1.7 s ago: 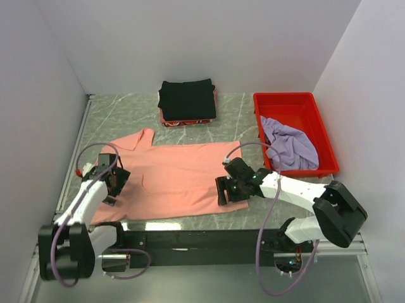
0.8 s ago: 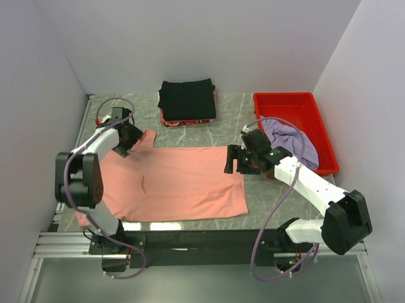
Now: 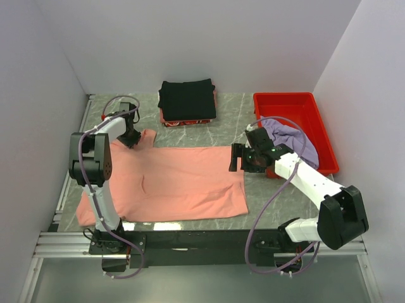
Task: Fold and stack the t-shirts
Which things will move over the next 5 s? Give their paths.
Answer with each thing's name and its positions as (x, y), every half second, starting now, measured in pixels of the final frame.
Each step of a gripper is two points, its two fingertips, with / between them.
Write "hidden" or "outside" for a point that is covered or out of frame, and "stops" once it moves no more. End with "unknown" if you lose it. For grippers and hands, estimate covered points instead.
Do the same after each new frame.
salmon pink t-shirt: (164, 181) (164, 181) (164, 181) (164, 181) (164, 181) (164, 181) (164, 182) (164, 183) (165, 185) (167, 189) (166, 191)
robot's left gripper: (133, 147)/(136, 144) (134, 143)/(134, 143) (130, 139)/(130, 139) (126, 141)/(126, 141) (123, 142)/(123, 142) (123, 142)/(123, 142) (121, 144)/(121, 144) (117, 154)/(117, 154) (111, 164)/(111, 164) (104, 174)/(104, 174) (98, 183)/(99, 182)
robot's right gripper: (230, 170)/(248, 170) (230, 164)/(249, 166) (230, 153)/(249, 156) (229, 137)/(245, 141) (232, 142)/(246, 145) (235, 145)/(241, 146) (238, 147)/(238, 147) (236, 148)/(236, 148) (240, 146)/(240, 146) (242, 147)/(242, 147) (243, 153)/(243, 153)

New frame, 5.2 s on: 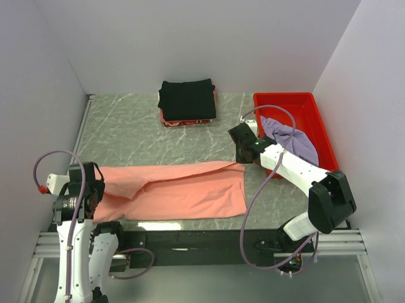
salmon pink t-shirt: (166, 192) (165, 192) (165, 192) (166, 192) (166, 186) (178, 174) (178, 170) (177, 169) (176, 168) (171, 167) (169, 165)
robot's left gripper: (99, 188)/(99, 186) (94, 207)/(94, 182) (115, 188)/(121, 167) (118, 189)/(126, 170) (118, 170)/(127, 152) (152, 126)/(165, 115) (144, 129)/(159, 118) (142, 141)/(157, 130) (141, 141)/(156, 130) (139, 140)/(154, 129) (139, 140)/(153, 128)
robot's right gripper: (244, 159)/(244, 159) (238, 169)/(255, 169) (218, 167)/(234, 165) (213, 179)/(229, 176) (225, 210)/(240, 206) (217, 201)/(232, 196) (212, 202)/(227, 196) (213, 206)/(224, 199) (222, 204)/(222, 204) (222, 207)/(222, 207) (201, 219)/(205, 214)

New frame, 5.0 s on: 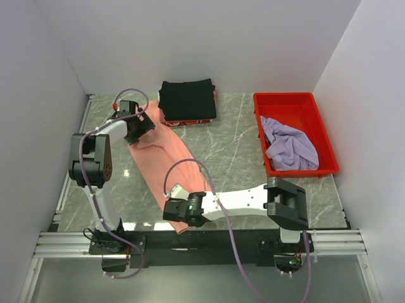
robot's left gripper: (139, 140)/(153, 128) (138, 139)/(152, 127) (138, 138)/(152, 127) (138, 138)/(152, 126) (138, 138)/(152, 126) (138, 138)/(153, 127) (148, 143)/(166, 133) (172, 202)/(192, 198) (173, 224)/(190, 223) (177, 226)/(182, 226) (181, 228)/(181, 228)
robot's right gripper: (203, 217)/(205, 213) (194, 222)/(201, 214) (204, 205)/(212, 200) (213, 206)/(213, 205) (219, 207)/(219, 206) (224, 205)/(228, 203) (222, 207)/(227, 205) (218, 200)/(229, 197) (222, 207)/(231, 204) (221, 208)/(228, 206) (223, 210)/(223, 210)

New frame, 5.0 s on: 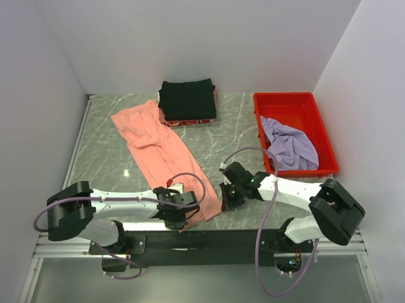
salmon pink t-shirt: (167, 162) (165, 171) (161, 163) (158, 157) stops
robot's left gripper: (181, 228)/(181, 228) (177, 242)/(177, 242) (175, 206)/(175, 206) (158, 181)/(158, 181) (151, 170)/(151, 170) (147, 170)/(147, 170) (133, 176)/(146, 162) (140, 179)/(154, 164) (147, 211)/(158, 197) (148, 207)/(153, 201) (153, 200)/(153, 200)
robot's right gripper: (223, 210)/(223, 210) (223, 215)/(223, 215) (204, 184)/(204, 184) (186, 154)/(186, 154) (180, 147)/(180, 147) (176, 145)/(176, 145) (169, 141)/(180, 137) (181, 160)/(197, 155) (188, 172)/(204, 169) (192, 176)/(206, 174) (194, 175)/(203, 174)

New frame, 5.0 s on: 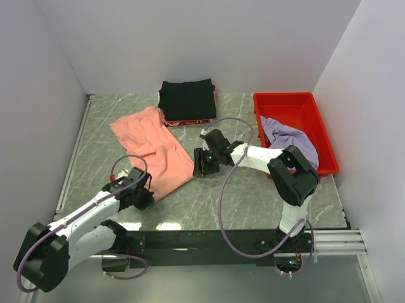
salmon pink t-shirt: (156, 154) (156, 154) (158, 157) (167, 169) (178, 180) (180, 176) (175, 169) (172, 166) (173, 163) (171, 161) (169, 160)
robot's left gripper: (153, 200)/(153, 200) (151, 201)/(151, 201) (153, 204)/(153, 204) (164, 216)/(164, 216) (179, 231)/(179, 231) (179, 216)/(179, 216) (160, 196)/(160, 196) (147, 177)/(147, 177) (143, 163)/(143, 163) (133, 159)/(133, 159) (132, 156)/(132, 156)
robot's right gripper: (193, 175)/(203, 174) (197, 177)/(197, 177) (202, 180)/(202, 180) (216, 188)/(216, 188) (230, 198)/(230, 198) (233, 185)/(233, 185) (214, 155)/(214, 155) (200, 142)/(200, 142) (191, 132)/(191, 132) (183, 128)/(183, 128) (180, 127)/(180, 127)

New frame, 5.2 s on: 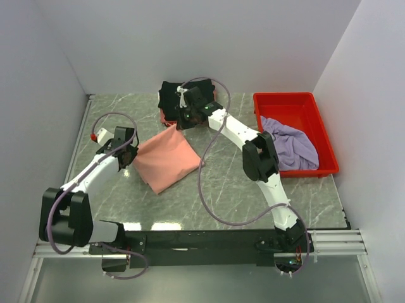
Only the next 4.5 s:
salmon pink t-shirt: (168, 159) (167, 160) (167, 160) (167, 159) (166, 158) (166, 145) (169, 123) (176, 100) (181, 95) (184, 96)
robot's left gripper: (131, 155)/(131, 155) (123, 163)/(135, 145) (131, 177)/(140, 164) (139, 167)/(141, 164) (143, 160)/(143, 160) (144, 143)/(144, 143) (146, 116)/(146, 116) (156, 89)/(156, 89) (162, 85)/(162, 85) (164, 87)/(164, 87)
robot's right gripper: (177, 128)/(177, 128) (174, 136)/(188, 132) (179, 144)/(191, 141) (178, 150)/(185, 148) (173, 148)/(174, 148) (172, 131)/(173, 130) (180, 112)/(181, 112) (190, 89)/(191, 88) (195, 87)/(196, 87) (201, 91)/(202, 91)

